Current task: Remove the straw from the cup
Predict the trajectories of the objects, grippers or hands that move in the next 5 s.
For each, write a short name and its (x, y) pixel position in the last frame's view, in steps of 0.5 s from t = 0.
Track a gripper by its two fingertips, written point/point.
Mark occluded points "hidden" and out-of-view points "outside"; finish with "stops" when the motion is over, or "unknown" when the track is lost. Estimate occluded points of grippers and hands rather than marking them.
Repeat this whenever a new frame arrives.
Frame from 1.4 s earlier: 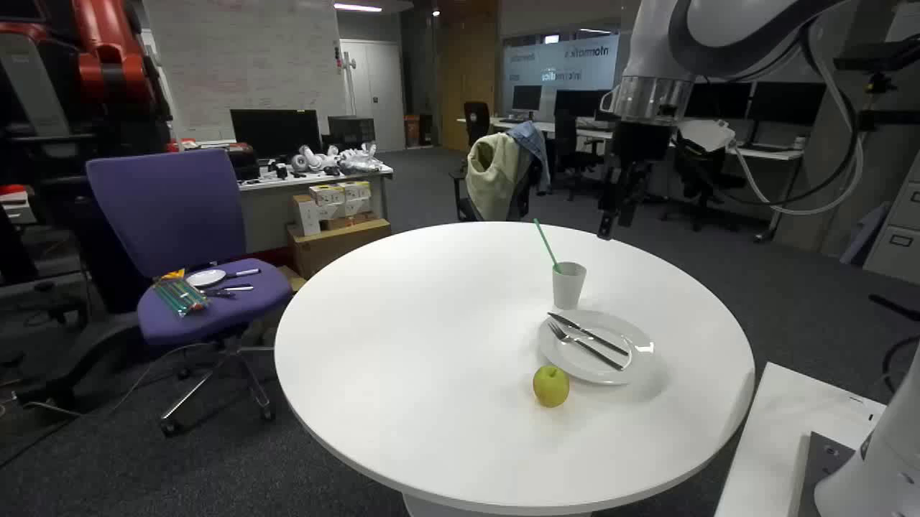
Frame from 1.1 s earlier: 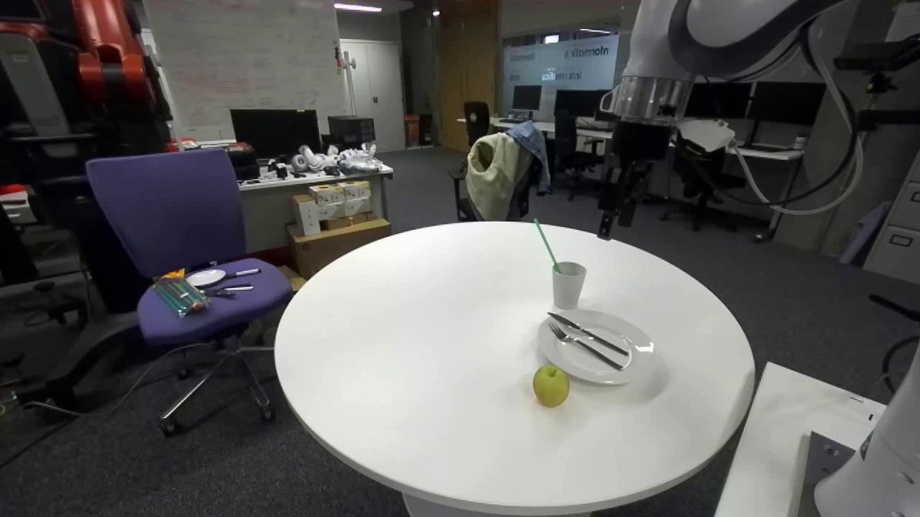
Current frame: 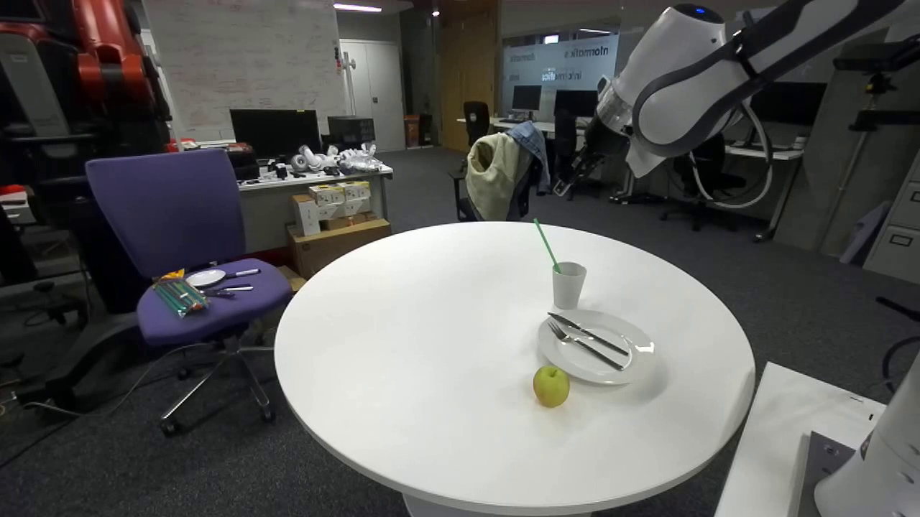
green straw: (553, 260) (553, 260) (553, 260) (553, 260) (553, 260) (553, 260) (553, 260) (553, 260) (552, 253) (556, 220) (593, 215)
gripper: (580, 176)/(558, 192) (579, 177)/(556, 192) (584, 193)/(560, 208) (565, 204)/(541, 217) (553, 212)/(530, 225) (554, 211)/(531, 223) (548, 220)/(525, 232) (540, 228)/(526, 234) (537, 227)/(537, 227) (540, 187)/(540, 187) (577, 159)/(577, 159)

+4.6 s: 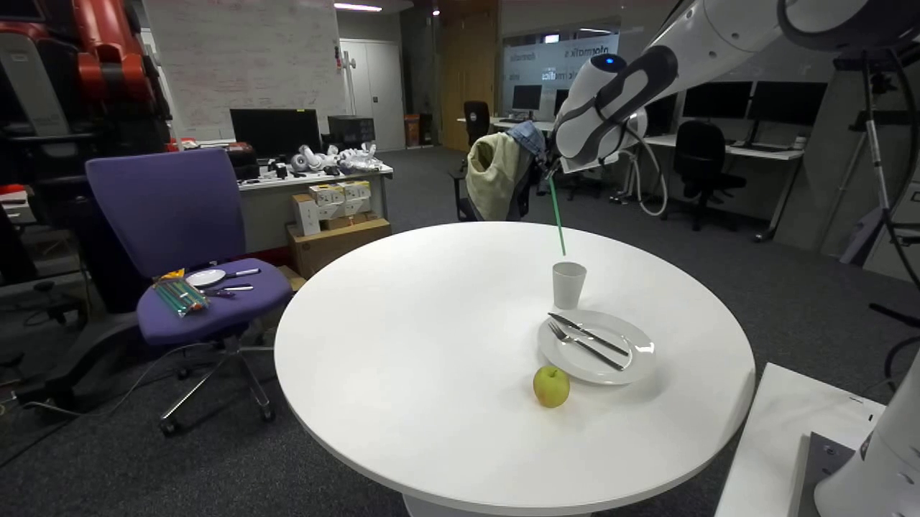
green straw: (556, 213) (602, 216) (632, 229) (639, 255) (637, 270) (634, 278) (633, 288) (633, 297) stops
gripper: (546, 176)/(545, 176) (586, 164)/(586, 164) (623, 205)/(623, 205) (627, 236)/(626, 237) (612, 245)/(611, 245) (614, 253)/(613, 253) (612, 257)/(612, 258) (614, 264)/(608, 266) (620, 259)/(599, 266) (607, 237)/(580, 242) (607, 190)/(580, 192)

